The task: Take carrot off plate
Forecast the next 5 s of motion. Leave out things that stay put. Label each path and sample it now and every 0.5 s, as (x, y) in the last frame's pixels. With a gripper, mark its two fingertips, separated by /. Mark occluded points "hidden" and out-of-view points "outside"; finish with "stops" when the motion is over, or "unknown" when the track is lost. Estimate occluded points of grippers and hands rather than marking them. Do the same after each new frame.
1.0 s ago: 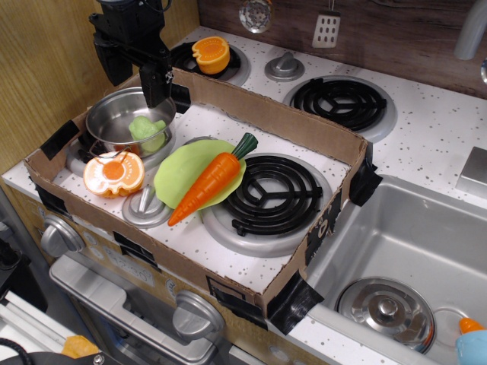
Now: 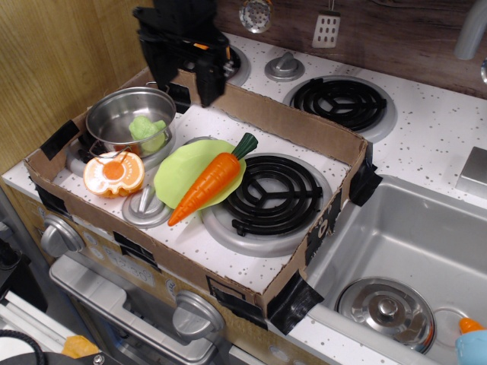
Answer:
orange toy carrot: (212, 180) (212, 180) (212, 180) (212, 180) (203, 176) (216, 147) (226, 109) (245, 113) (255, 119) (253, 129) (247, 130)
light green plate: (199, 173) (199, 173) (199, 173) (199, 173) (199, 173) (199, 173) (199, 173) (199, 173) (199, 173) (199, 173) (201, 188)
black robot gripper: (164, 84)/(208, 105) (183, 120)/(226, 143) (185, 148)/(224, 171) (190, 170)/(228, 191) (189, 174)/(218, 192) (203, 153)/(237, 159) (214, 129)/(249, 120) (234, 132)/(257, 116) (246, 138)/(262, 118) (239, 145)/(264, 120) (225, 151)/(264, 119)

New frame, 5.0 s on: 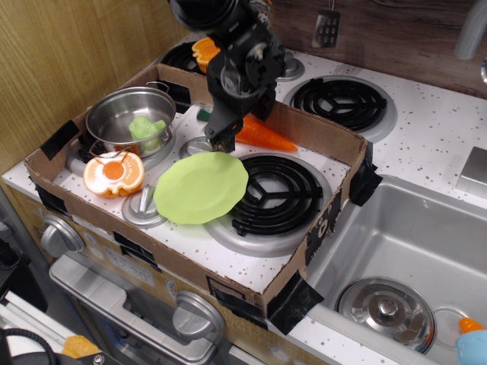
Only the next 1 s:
black robot gripper: (225, 151)/(264, 119) (221, 130)/(263, 103) (216, 109)/(262, 87)

